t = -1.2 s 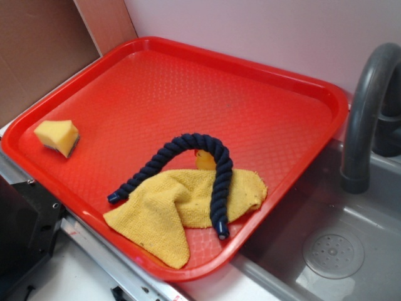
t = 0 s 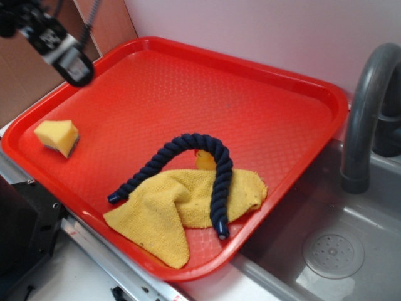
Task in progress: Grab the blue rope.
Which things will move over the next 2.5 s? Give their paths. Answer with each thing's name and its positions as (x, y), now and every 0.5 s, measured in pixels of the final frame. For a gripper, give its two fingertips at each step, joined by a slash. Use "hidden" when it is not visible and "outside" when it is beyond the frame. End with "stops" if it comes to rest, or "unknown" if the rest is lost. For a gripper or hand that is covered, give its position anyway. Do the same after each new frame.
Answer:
dark blue rope: (183, 169) (183, 169) (183, 169) (182, 167) (182, 164) (126, 80)
yellow rubber duck: (207, 159) (207, 159) (207, 159) (207, 157) (206, 154) (204, 151)
robot's right gripper: (67, 64)/(83, 77) (138, 117)/(153, 140) (164, 143)/(175, 170) (169, 150)/(176, 165) (159, 139)/(168, 149) (63, 43)/(78, 46)

